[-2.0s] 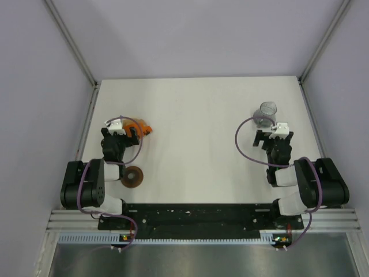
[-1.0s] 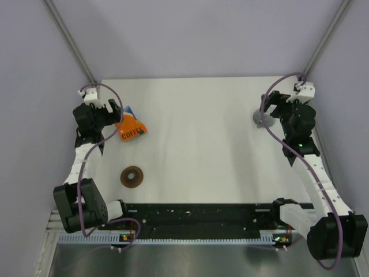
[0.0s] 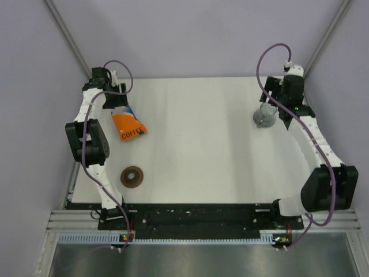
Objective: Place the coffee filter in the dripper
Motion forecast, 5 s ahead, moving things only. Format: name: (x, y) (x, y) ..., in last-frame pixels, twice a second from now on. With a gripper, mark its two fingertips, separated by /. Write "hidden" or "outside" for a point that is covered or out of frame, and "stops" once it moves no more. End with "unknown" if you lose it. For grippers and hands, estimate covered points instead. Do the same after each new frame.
glass carafe: (265, 115) (264, 115) (252, 117) (207, 132) (202, 136) stops
wooden ring holder: (132, 177) (132, 177) (132, 177) (132, 177) (132, 177) (132, 177) (132, 177) (132, 174) (140, 157) (162, 134) (170, 141)
robot's left gripper: (114, 108)/(128, 106) (114, 108)/(127, 106) (112, 105)/(126, 103) (113, 104)/(127, 104) (115, 115)/(129, 117) (116, 116)/(128, 119) (128, 161)/(135, 169) (127, 167)/(132, 175) (134, 163)/(134, 163) (163, 130)/(163, 130) (173, 140)/(173, 140)
robot's right gripper: (265, 93)/(283, 97) (270, 109)/(281, 111) (265, 113)/(265, 113) (211, 127)/(212, 127) (203, 131)/(209, 127) (203, 119)/(213, 112) (206, 120)/(217, 112) (209, 120)/(220, 112) (204, 120)/(216, 112) (184, 133)/(190, 116) (177, 140)/(175, 130)

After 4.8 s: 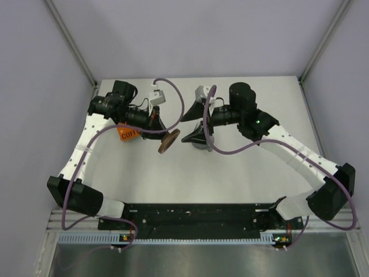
wooden ring holder: (169, 141) (170, 141) (178, 135) (199, 120) (201, 126) (203, 128) stops
robot's left gripper: (171, 137)/(171, 137) (173, 141)/(173, 141) (158, 117)/(168, 125) (158, 111)/(170, 116) (172, 119)/(182, 123) (171, 120)/(181, 124) (170, 120)/(181, 124) (170, 120)/(180, 124) (148, 106)/(163, 112) (98, 107)/(114, 103) (111, 114)/(116, 112)
robot's right gripper: (181, 139)/(180, 121) (176, 137)/(176, 135) (187, 126)/(187, 125) (206, 119)/(206, 119) (211, 122)/(212, 123) (211, 125)/(212, 125) (213, 123)/(217, 125) (213, 116)/(224, 115) (212, 121)/(224, 118) (214, 120)/(227, 116) (216, 124)/(228, 119)

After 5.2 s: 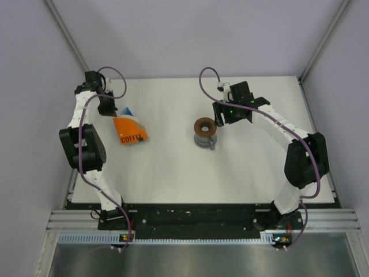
orange coffee filter box: (130, 129) (145, 128) (157, 118) (159, 121) stops
blue cone dripper: (126, 116) (125, 125) (127, 135) (138, 138) (152, 137) (156, 134) (153, 134) (164, 127) (169, 122) (181, 118) (205, 112)
brown paper coffee filter: hidden (147, 124) (160, 116) (162, 118) stops
robot's left gripper: (116, 116)/(116, 116) (135, 109)/(135, 109) (148, 100)/(148, 100) (143, 102)/(153, 107) (132, 106)/(145, 115) (142, 127)/(153, 134) (145, 133)/(145, 133) (156, 129)/(156, 129) (165, 124)/(165, 124) (167, 120)/(172, 121) (170, 106)/(181, 107)
robot's right gripper: (216, 123)/(228, 119) (217, 121)/(230, 117) (218, 120)/(231, 115) (219, 120)/(232, 115) (219, 122)/(231, 117) (218, 122)/(231, 117) (219, 122)/(231, 116) (207, 119)/(219, 112) (178, 119)/(187, 114) (186, 115)/(187, 115) (215, 111)/(216, 111)

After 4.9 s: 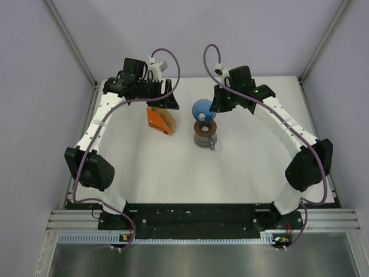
blue cone dripper: (204, 110) (206, 118) (206, 120) (205, 121) (204, 120) (204, 120) (204, 121) (204, 121) (204, 121) (204, 121) hidden
robot's left gripper: (168, 106)/(179, 107) (177, 107)/(188, 109) (188, 116)/(196, 117) (197, 120)/(197, 120) (197, 119)/(197, 119) (197, 119)/(197, 119) (191, 117)/(197, 118) (177, 103)/(189, 106) (138, 94)/(151, 95) (149, 104)/(150, 104) (152, 115)/(152, 115)
robot's right gripper: (210, 110)/(211, 110) (214, 117)/(214, 117) (213, 121)/(214, 121) (212, 121)/(212, 121) (211, 121)/(212, 121) (211, 120)/(211, 120) (208, 120)/(212, 119) (207, 112)/(214, 110) (197, 111)/(204, 107) (189, 116)/(195, 111) (174, 133)/(176, 131)

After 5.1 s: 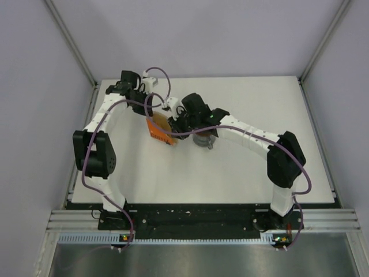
orange coffee filter box: (162, 129) (165, 130) (165, 130) (165, 130) (165, 131) (165, 131) (161, 130) (155, 128) stops
brown paper coffee filter: (164, 126) (167, 128) (168, 127) (168, 127) (168, 128) (169, 128) (168, 126) (171, 123) (179, 119) (193, 111) hidden
robot's left gripper: (152, 115)/(152, 115) (155, 115)/(155, 115) (156, 116)/(156, 116) (156, 116)/(156, 116) (156, 116)/(156, 116) (156, 116)/(156, 116) (151, 116)/(151, 116) (145, 115)/(145, 115) (144, 113)/(144, 113) (143, 115)/(151, 117) (144, 114)/(154, 118)
robot's right gripper: (172, 135)/(174, 132) (169, 140)/(171, 137) (171, 140)/(172, 138) (171, 137)/(173, 134) (170, 137)/(171, 135) (170, 136)/(170, 135) (172, 134)/(173, 134) (173, 130)/(173, 130) (182, 124)/(182, 124) (193, 116)/(193, 115) (208, 110)/(209, 110)

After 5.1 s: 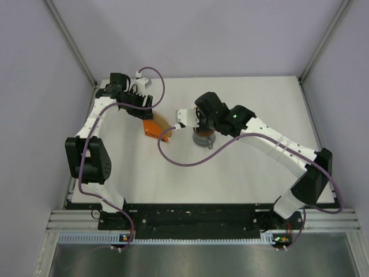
robot's left gripper: (143, 114)/(153, 118) (141, 111)/(151, 116) (141, 110)/(152, 115) (142, 106)/(153, 111) (149, 104)/(160, 105) (166, 112)/(176, 109) (175, 117)/(183, 115) (180, 127)/(188, 123) (187, 127)/(193, 124) (187, 125)/(192, 123) (187, 122)/(191, 120)
robot's right gripper: (210, 117)/(210, 116) (208, 123)/(208, 123) (203, 133)/(202, 120) (204, 103)/(204, 103) (203, 112)/(203, 112) (200, 124)/(201, 123) (200, 128)/(201, 128) (199, 128)/(200, 128) stops

